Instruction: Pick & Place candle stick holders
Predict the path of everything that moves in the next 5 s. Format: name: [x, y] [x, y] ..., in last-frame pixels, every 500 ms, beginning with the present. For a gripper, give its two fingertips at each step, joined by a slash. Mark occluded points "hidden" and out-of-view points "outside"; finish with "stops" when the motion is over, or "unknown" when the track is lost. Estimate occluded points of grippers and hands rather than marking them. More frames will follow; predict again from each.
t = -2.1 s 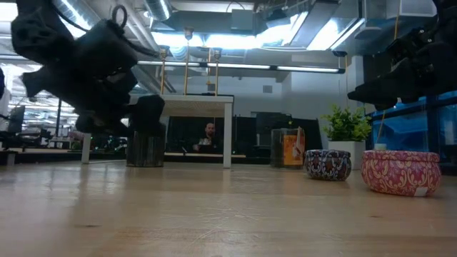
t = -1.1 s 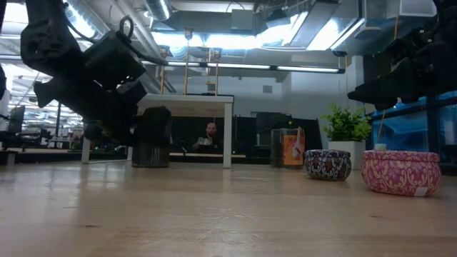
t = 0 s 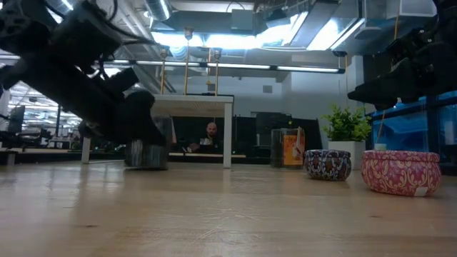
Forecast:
silver ribbed candle holder: [149, 143] [139, 81] [130, 22] [119, 24] [114, 34] [112, 61] [123, 74] [123, 75] stops
robot's left gripper: [143, 144]/[163, 143] [135, 100]/[147, 87] [133, 37]/[139, 13] [117, 36]/[129, 19] [111, 42]/[127, 32] [106, 63]/[128, 61] [115, 75]/[138, 77] [113, 79]/[138, 82] [113, 81]/[139, 83] [113, 78]/[140, 81] [121, 63]/[146, 66]

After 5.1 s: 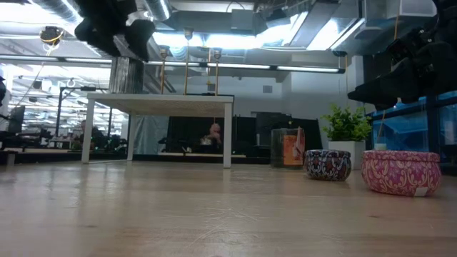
dark patterned candle tin: [327, 165] [327, 165] [327, 165] [327, 165] [327, 165] [327, 165] [327, 165] [326, 165] [311, 100] [271, 71] [228, 66]
robot's left gripper: [122, 59]/[147, 62] [142, 41]/[161, 40] [188, 23]/[196, 28] [256, 56]/[259, 66] [326, 94]/[331, 107] [328, 143]/[337, 141] [331, 156]/[338, 164] [326, 168]/[332, 174] [311, 107]/[316, 108] [276, 75]/[281, 74] [221, 67]/[229, 66]

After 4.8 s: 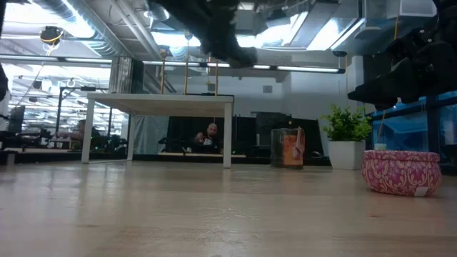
dark patterned candle tin: [241, 58] [209, 79] [207, 86] [205, 91] [206, 91] [206, 91] [206, 91] [189, 93] [177, 92] [169, 91] [169, 91]
robot's left gripper: [243, 65]/[248, 64] [206, 83]/[217, 84] [200, 99]/[212, 101] [202, 98]/[213, 101] [206, 91]/[217, 93] [211, 76]/[222, 77] [216, 78]/[216, 78] [213, 97]/[213, 97] [208, 94]/[208, 94] [206, 71]/[206, 71] [236, 59]/[236, 59]

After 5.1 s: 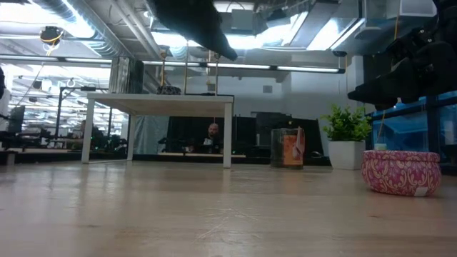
robot's left gripper: [235, 58]/[235, 58] [154, 21]/[154, 21] [107, 37]/[107, 37] [99, 32]/[99, 32] [94, 39]/[94, 39] [94, 43]/[94, 43] stops
robot's right gripper: [356, 91]/[348, 97] [356, 91]/[348, 97] [356, 91]/[348, 97] [356, 91]/[348, 97] [356, 92]/[348, 97] [356, 92]/[348, 97] [356, 92]/[348, 97] [356, 92]/[348, 97] [356, 92]/[348, 97] [352, 63]/[345, 75] [350, 35]/[341, 49]

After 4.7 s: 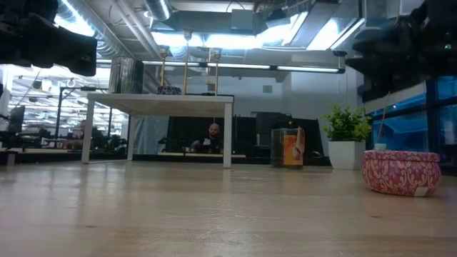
pink patterned candle tin: [401, 173] [401, 173] [401, 173] [401, 173] [401, 173] [401, 173] [389, 171] [363, 169] [319, 141] [274, 90] [242, 61]
robot's right gripper: [353, 48]/[345, 63] [335, 28]/[326, 45] [312, 46]/[298, 71] [351, 74]/[326, 101] [411, 77]/[363, 107] [447, 110]/[376, 123] [455, 169]/[377, 165] [384, 182]/[352, 176] [322, 155]/[316, 161] [276, 85]/[273, 101] [233, 49]/[241, 63]

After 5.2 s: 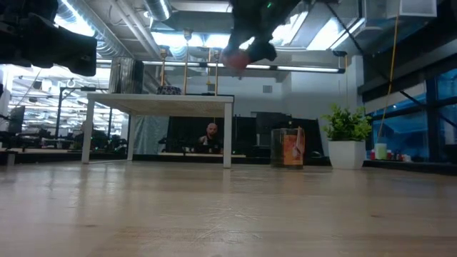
pink patterned candle tin: [236, 60] [206, 69] [204, 77] [203, 86] [201, 91] [200, 91] [199, 92] stops
robot's right gripper: [226, 55]/[236, 67] [196, 63]/[207, 73] [192, 84]/[205, 91] [191, 85]/[205, 92] [196, 63]/[209, 73] [211, 87]/[215, 88] [207, 89]/[207, 89] [203, 81]/[203, 81] [237, 89]/[237, 89] [253, 92]/[253, 92] [269, 104]/[269, 106]

